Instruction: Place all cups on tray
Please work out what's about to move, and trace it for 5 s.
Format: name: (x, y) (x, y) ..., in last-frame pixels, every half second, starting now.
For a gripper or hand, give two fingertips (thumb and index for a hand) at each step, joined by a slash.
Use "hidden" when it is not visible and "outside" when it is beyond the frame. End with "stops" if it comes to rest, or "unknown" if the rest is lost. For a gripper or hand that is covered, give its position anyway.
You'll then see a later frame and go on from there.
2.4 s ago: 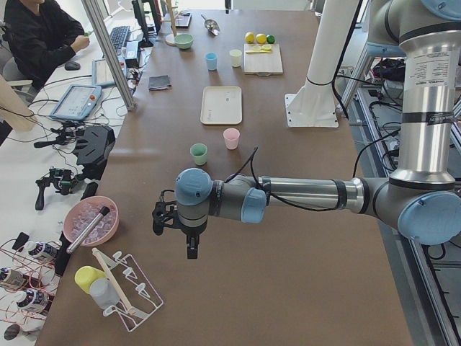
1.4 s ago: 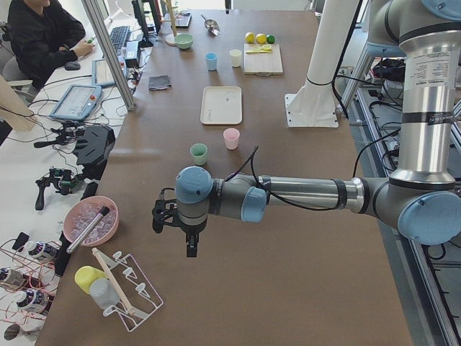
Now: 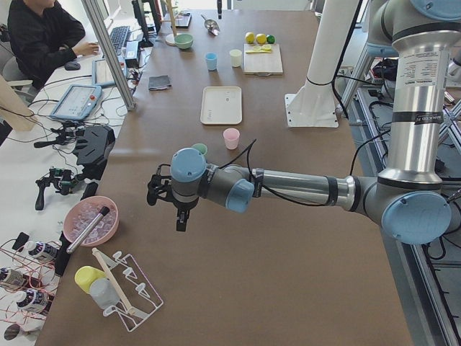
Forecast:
pink cup: (231, 138) (231, 138) (231, 138) (231, 138) (231, 138) (231, 138) (231, 138) (231, 139) (231, 139) (227, 133) (223, 124)
cream cup: (236, 58) (236, 58) (236, 58) (236, 58) (236, 58) (233, 57) (231, 56) (228, 58) (226, 61) hidden hidden
hand on the left: (92, 43)/(99, 47) (91, 39)/(97, 41) (89, 34)/(95, 36) (79, 21)/(83, 20) (66, 4)/(68, 1) (64, 5)/(66, 0) stops
hand on the right: (89, 44)/(97, 43) (89, 39)/(96, 40) (89, 34)/(95, 38) (81, 22)/(85, 22) (68, 6)/(71, 2) (68, 6)/(70, 2) (68, 6)/(70, 2) outside outside outside outside
robot's left gripper: (182, 225)/(187, 200) (191, 196)/(194, 174) (209, 168)/(209, 149) (217, 153)/(216, 135) (218, 151)/(216, 134) (217, 151)/(215, 134) (218, 148)/(217, 131) (226, 147)/(225, 132) (232, 150)/(232, 137) (233, 145)/(233, 143) (225, 132)/(225, 132)
robot's right gripper: (220, 19)/(220, 13) (218, 22)/(218, 16) (219, 28)/(221, 22) (224, 38)/(226, 32) (235, 53)/(235, 46) (236, 58)/(236, 54) (232, 56)/(232, 55) (228, 53)/(228, 53) (225, 57)/(225, 57) (228, 67)/(228, 66) (228, 76)/(229, 76)

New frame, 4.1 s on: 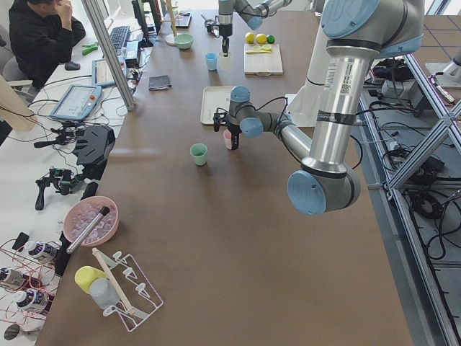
pink cup: (230, 139) (226, 130) (222, 122) (222, 110) (223, 103) (227, 105) (230, 106) stops
hand on the left: (61, 5)/(63, 0) (61, 5)/(63, 0) (61, 5)/(63, 0) (65, 5)/(67, 1) (67, 5)/(71, 2) (67, 6)/(72, 3) (67, 6)/(72, 3) (64, 5)/(69, 2) (62, 4)/(66, 1) stops
robot's left gripper: (233, 150)/(233, 140) (232, 141)/(232, 141) (223, 128)/(223, 127) (220, 111)/(220, 111) (226, 107)/(226, 107) (231, 110)/(231, 110) (231, 112)/(231, 111) (233, 114)/(232, 111) (225, 111)/(224, 98) (212, 111)/(211, 97) (203, 113)/(204, 99)
robot's right gripper: (226, 60)/(226, 59) (229, 69)/(229, 69) (228, 80)/(228, 80) (229, 86)/(229, 85) (225, 85)/(226, 81) (214, 71)/(218, 65) (205, 56)/(208, 49) (201, 46)/(203, 39) (199, 44)/(201, 37) (207, 54)/(208, 47) (211, 58)/(211, 51)

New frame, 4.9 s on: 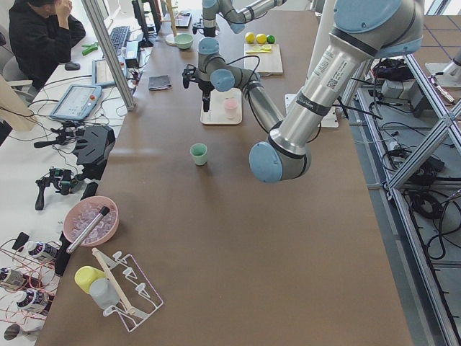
green cup: (199, 154) (199, 154) (199, 154) (199, 154) (199, 154) (199, 154) (199, 150) (199, 143) (202, 130) (206, 115) (210, 101)
robot's left gripper: (206, 112)/(206, 98) (191, 122)/(194, 108) (179, 144)/(185, 131) (177, 160)/(183, 146) (182, 166)/(187, 151) (189, 165)/(194, 150) (194, 164)/(198, 151) (197, 150)/(198, 149) (193, 126)/(193, 126) (203, 110)/(203, 109) (210, 106)/(210, 105)
robot's right gripper: (210, 57)/(211, 50) (212, 59)/(212, 57) (209, 55)/(209, 55) (204, 49)/(204, 48) (201, 46)/(201, 46) (199, 46)/(199, 46) (199, 47)/(199, 47) (200, 52)/(200, 52) (203, 61)/(203, 61) (209, 74)/(209, 74) (209, 85)/(209, 84)

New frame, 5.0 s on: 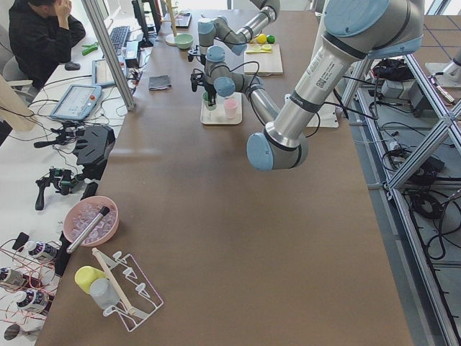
robot's left gripper: (210, 106)/(210, 105) (216, 108)/(216, 107) (215, 112)/(215, 111) (209, 114)/(208, 109) (199, 113)/(200, 99) (185, 136)/(188, 120) (180, 175)/(183, 157) (181, 221)/(185, 200) (192, 251)/(196, 226) (200, 248)/(203, 223) (201, 249)/(204, 223)
robot's right gripper: (209, 85)/(209, 84) (208, 84)/(208, 84) (203, 79)/(205, 74) (200, 73)/(203, 67) (200, 58)/(203, 52) (203, 42)/(205, 36) (205, 34)/(208, 27) (209, 22)/(210, 15) (221, 13)/(222, 7) (230, 10)/(231, 4) (230, 10)/(230, 4)

